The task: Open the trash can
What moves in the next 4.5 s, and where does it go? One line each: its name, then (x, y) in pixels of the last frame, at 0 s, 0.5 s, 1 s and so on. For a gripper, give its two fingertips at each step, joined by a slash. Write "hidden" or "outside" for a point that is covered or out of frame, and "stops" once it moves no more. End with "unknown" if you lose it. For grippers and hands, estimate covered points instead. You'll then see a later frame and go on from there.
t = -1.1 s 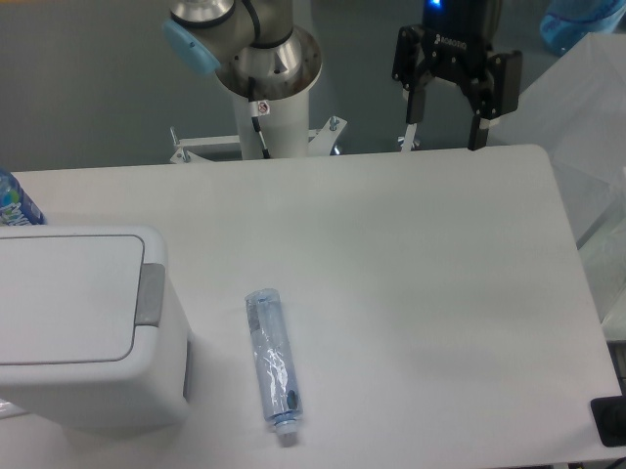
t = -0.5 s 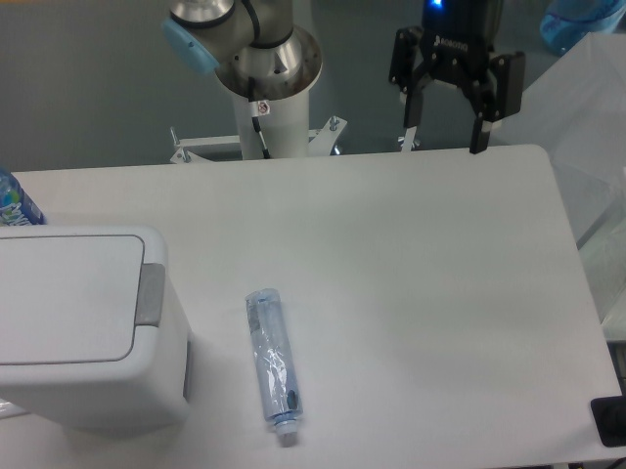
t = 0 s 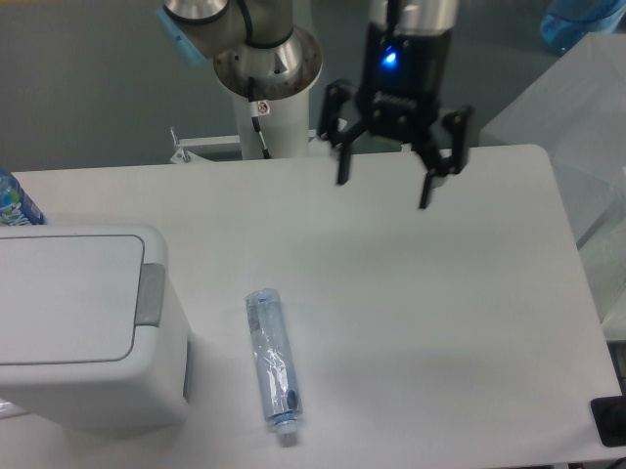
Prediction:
white trash can lid: (66, 299) (66, 299) (66, 299) (66, 299) (66, 299) (66, 299) (66, 299) (52, 290) (41, 283) hidden
gripper: (425, 228)/(348, 204) (322, 281)/(240, 266) (269, 312)/(190, 296) (243, 326)/(164, 310) (216, 333)/(139, 318) (216, 335)/(138, 319) (218, 340)/(141, 325) (218, 342)/(142, 327) (219, 343)/(143, 328) (217, 344)/(137, 327)

